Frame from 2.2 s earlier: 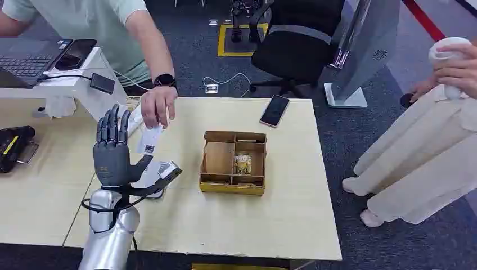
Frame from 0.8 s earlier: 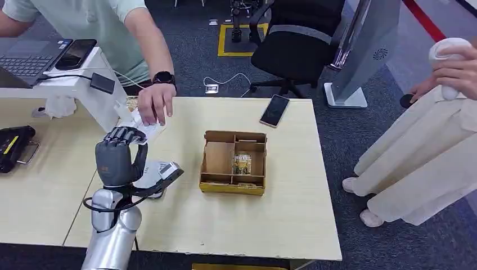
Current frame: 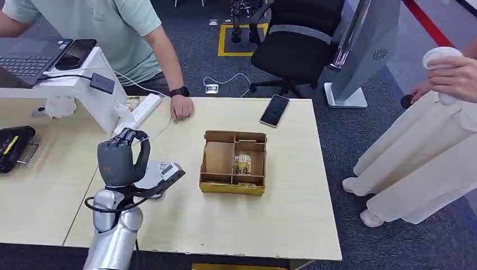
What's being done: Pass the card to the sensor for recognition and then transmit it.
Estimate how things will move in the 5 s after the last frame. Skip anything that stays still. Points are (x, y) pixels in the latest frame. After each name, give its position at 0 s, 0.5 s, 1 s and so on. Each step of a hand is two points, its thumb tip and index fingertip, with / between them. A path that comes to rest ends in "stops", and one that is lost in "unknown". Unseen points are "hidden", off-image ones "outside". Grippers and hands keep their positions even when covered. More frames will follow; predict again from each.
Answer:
white ID card: (142, 139) (142, 144) (143, 149) (144, 154) (146, 160) (146, 165) (144, 168) (144, 169) stops
white VR controller: (444, 73) (441, 83) (440, 88) (439, 93) (440, 96) (452, 88) (450, 87) (445, 91) (444, 94) (440, 93) (438, 89)
robot hand: (146, 142)/(145, 136) (146, 145)/(145, 139) (146, 149)/(144, 144) (146, 154)/(144, 149) (147, 160)/(145, 154) (148, 166)/(147, 159) (145, 168)/(146, 160) (146, 168)/(146, 161) (150, 169)/(149, 161) stops
human hand, with watch on the left: (173, 118)/(177, 120) (130, 51)/(133, 62) (105, 33)/(105, 40) (80, 15)/(77, 19) (60, 0)/(55, 1) (79, 14)/(83, 20) (109, 42)/(116, 48) (121, 55)/(126, 59) stops
human hand, with white controller on the right: (441, 60)/(427, 63) (438, 70)/(423, 74) (435, 75)/(420, 80) (433, 80)/(417, 86) (432, 83)/(417, 90) (444, 76)/(430, 83) (442, 75)/(428, 83) (435, 79)/(421, 87) (433, 82)/(418, 91) (429, 82)/(414, 92) (429, 78)/(412, 88)

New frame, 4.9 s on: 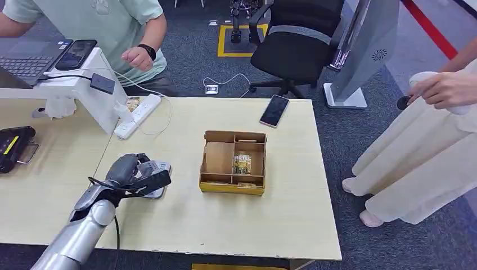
white ID card: (148, 169) (148, 163) (147, 148) (143, 130) (140, 116) (146, 114) (161, 118) (174, 122) stops
white VR controller: (437, 92) (443, 78) (437, 60) (417, 43) (413, 37) (423, 37) (434, 51) (447, 67) (464, 88) (471, 101) (473, 102)
robot hand: (149, 168)/(148, 160) (151, 163)/(150, 157) (148, 149)/(145, 142) (144, 131)/(142, 126) (144, 118)/(141, 113) (150, 116)/(144, 108) (157, 123)/(137, 98) (162, 131)/(131, 93) (155, 145)/(129, 108) (146, 157)/(118, 123) (151, 178)/(129, 143)
human hand, with watch on the left: (122, 56)/(126, 60) (123, 58)/(127, 63) (125, 60)/(130, 64) (138, 95)/(146, 101) (143, 110)/(149, 119) (152, 108)/(156, 116) (165, 114)/(169, 120) (174, 118)/(180, 123) stops
human hand, with white controller on the right: (427, 81)/(410, 92) (437, 66)/(422, 72) (434, 48)/(420, 51) (416, 31)/(403, 34) (412, 23)/(400, 26) (422, 22)/(410, 21) (435, 36)/(423, 36) (448, 52)/(437, 51) (466, 73)/(454, 72) (471, 87)/(459, 88) (472, 88)/(461, 89)

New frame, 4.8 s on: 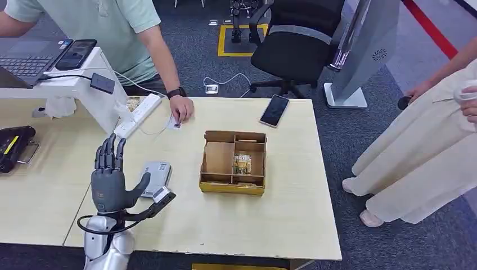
white VR controller: (473, 102) (473, 101) (467, 87) (461, 75) (454, 65) (443, 67) (434, 67) (429, 66) (425, 63) (425, 61) (429, 64)
robot hand: (148, 173)/(123, 139) (155, 186)/(138, 149) (163, 195)/(154, 158) (179, 200)/(175, 161) (194, 199)/(192, 159) (209, 196)/(208, 156) (214, 195)/(213, 156) (220, 196)/(222, 157) (226, 198)/(234, 161) (227, 197)/(238, 162) (226, 194)/(236, 158)
human hand, with watch on the left: (176, 119)/(180, 122) (177, 117)/(182, 121) (177, 117)/(182, 121) (176, 117)/(181, 121) (176, 117)/(181, 122) (176, 117)/(181, 122) (176, 117)/(181, 121) (176, 116)/(181, 120) (175, 116)/(180, 119) (162, 101)/(165, 107) (130, 65)/(128, 77)
human hand, with white controller on the right: (473, 90)/(462, 90) (471, 87)/(459, 87) (464, 79)/(451, 84) (459, 64)/(446, 64) (452, 52)/(440, 50) (443, 53)/(431, 52) (436, 53)/(423, 51) (430, 51)/(418, 50) (426, 49)/(414, 47) (427, 46)/(414, 44) (430, 48)/(418, 47)

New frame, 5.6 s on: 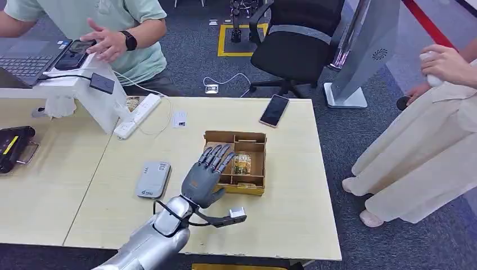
yellow hotel key card: (217, 183) (217, 183) (217, 183) (217, 183) (217, 183) (217, 185) (216, 185) (216, 182) (213, 160) (203, 136) (189, 110)
white VR controller: (434, 67) (441, 66) (441, 68) (443, 71) (445, 72) (446, 69) (446, 57) (444, 39) (439, 23) (425, 9) (408, 7)
robot hand: (224, 189)/(233, 154) (220, 193)/(229, 156) (218, 194)/(228, 157) (217, 194)/(227, 156) (217, 193)/(225, 162) (217, 190)/(222, 176) (216, 187)/(219, 182) (217, 184)/(220, 179) (214, 163)/(216, 156) (203, 138)/(204, 132) (189, 112)/(189, 106)
human hand, with watch on the left: (89, 20)/(81, 39) (87, 27)/(82, 49) (92, 44)/(86, 54) (92, 46)/(86, 56) (92, 45)/(86, 56) (92, 45)/(86, 56) (93, 45)/(86, 56) (93, 45)/(86, 56) (90, 39)/(86, 52) (91, 37)/(90, 50) (129, 53)/(131, 63)
human hand, with white controller on the right: (434, 51)/(422, 50) (440, 50)/(428, 49) (440, 53)/(428, 51) (442, 55)/(430, 55) (444, 57)/(432, 57) (446, 54)/(434, 54) (446, 41)/(433, 42) (444, 21)/(431, 22) (439, 5)/(427, 5) (420, 1)/(409, 3) (403, 0)/(392, 2)

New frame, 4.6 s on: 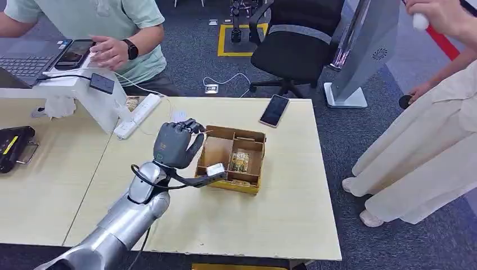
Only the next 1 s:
yellow hotel key card: (202, 133) (187, 107) (173, 81)
white VR controller: (423, 7) (405, 7) (388, 6)
robot hand: (201, 135)/(203, 129) (187, 109)/(187, 103) (174, 83)/(171, 76)
human hand, with watch on the left: (91, 37)/(90, 50) (135, 56)/(137, 65) (179, 75)/(183, 81)
human hand, with white controller on the right: (417, 0)/(406, 2) (400, 0)/(390, 2) (383, 0)/(374, 1)

